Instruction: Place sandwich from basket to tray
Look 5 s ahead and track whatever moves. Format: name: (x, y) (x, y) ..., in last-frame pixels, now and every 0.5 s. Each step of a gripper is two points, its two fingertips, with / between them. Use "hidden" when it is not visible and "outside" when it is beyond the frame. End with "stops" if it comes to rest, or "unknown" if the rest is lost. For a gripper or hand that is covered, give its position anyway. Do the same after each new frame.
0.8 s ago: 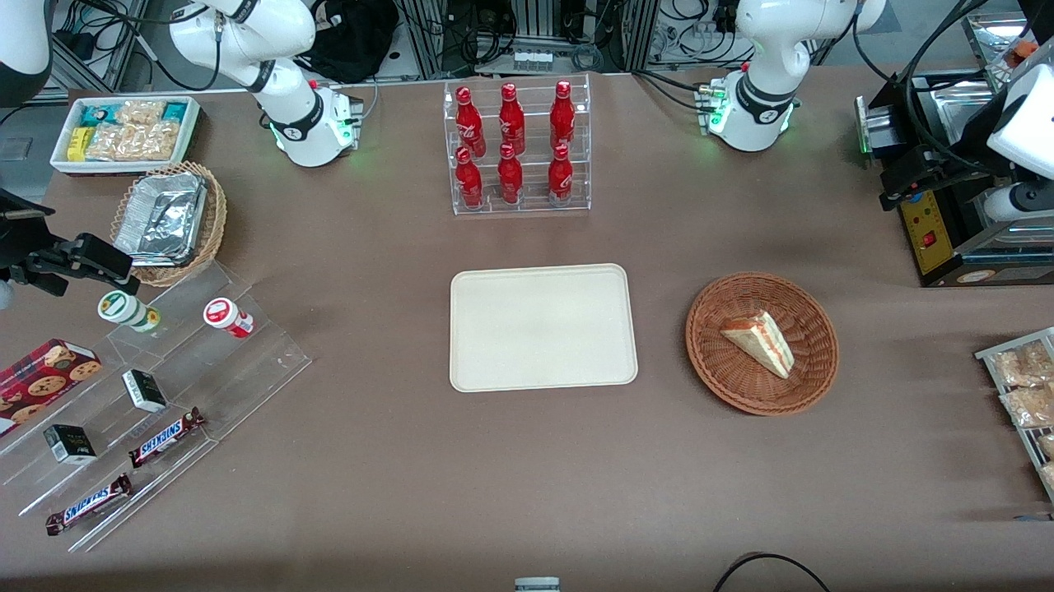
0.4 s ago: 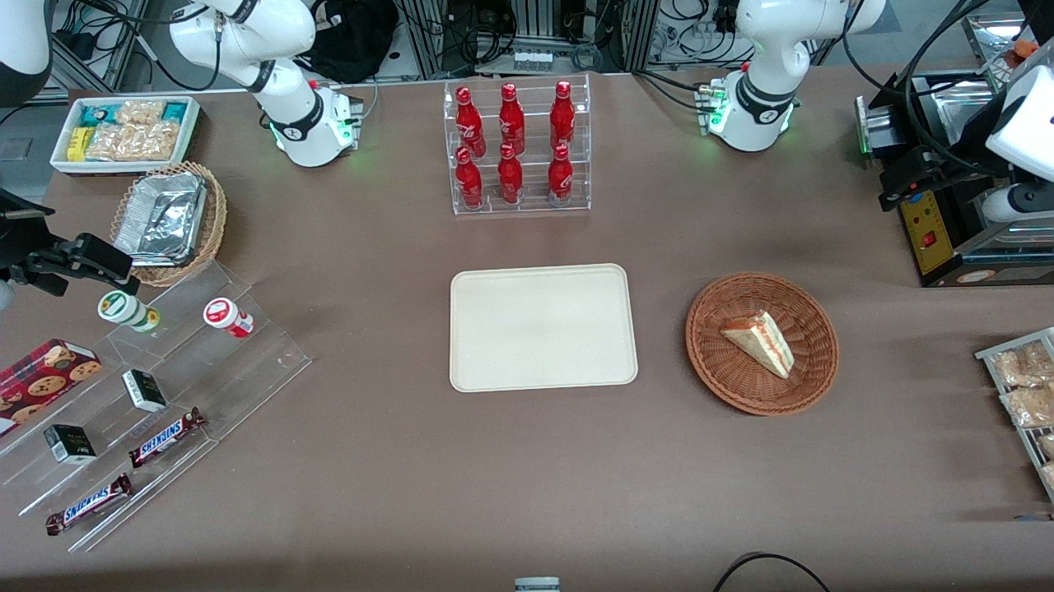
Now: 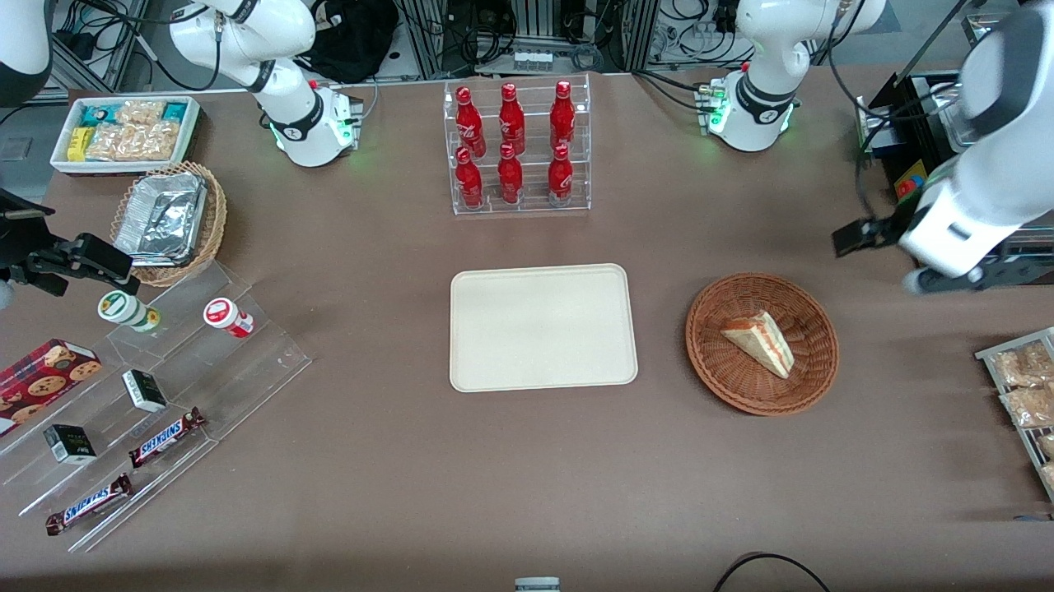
triangular sandwich: (761, 342) (761, 342) (761, 342) (761, 342) (761, 342) (767, 342) (729, 338) (632, 330) (549, 333) (532, 332) (532, 332)
gripper: (840, 250)/(903, 242) (773, 308)/(810, 279) (762, 308)/(792, 276) (748, 331)/(774, 299) (742, 340)/(767, 309) (750, 339)/(762, 325) (773, 305)/(778, 300) (637, 282)/(644, 278) (538, 307)/(545, 305) (528, 310)/(534, 309) (525, 310)/(539, 309)

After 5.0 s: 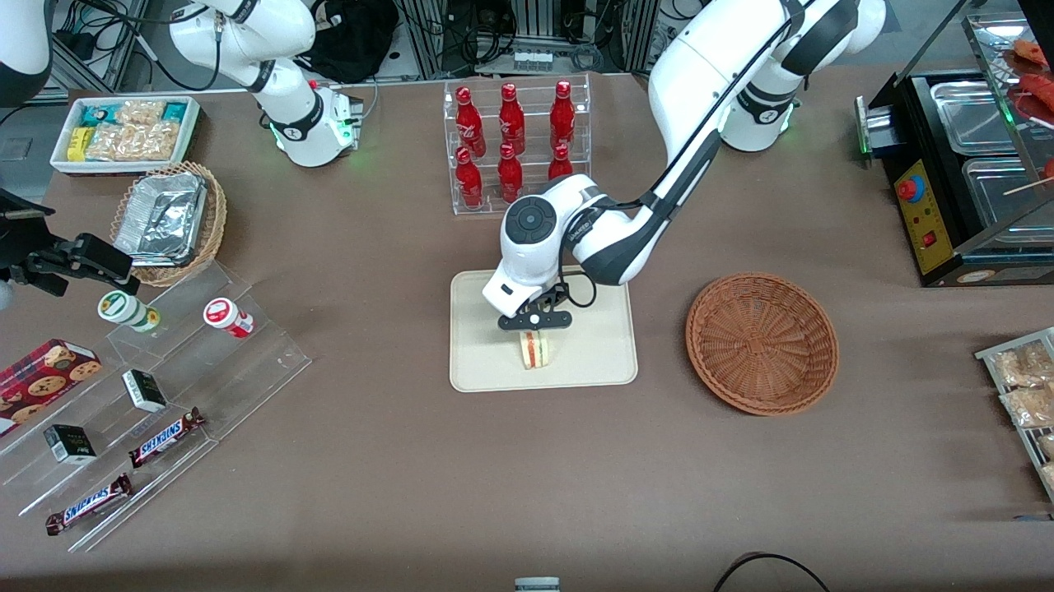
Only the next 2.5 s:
gripper: (525, 310)/(539, 309) (503, 309)/(547, 306) (574, 312)/(626, 292) (743, 259)/(800, 231) (865, 203)/(932, 187) (870, 216)/(941, 206)

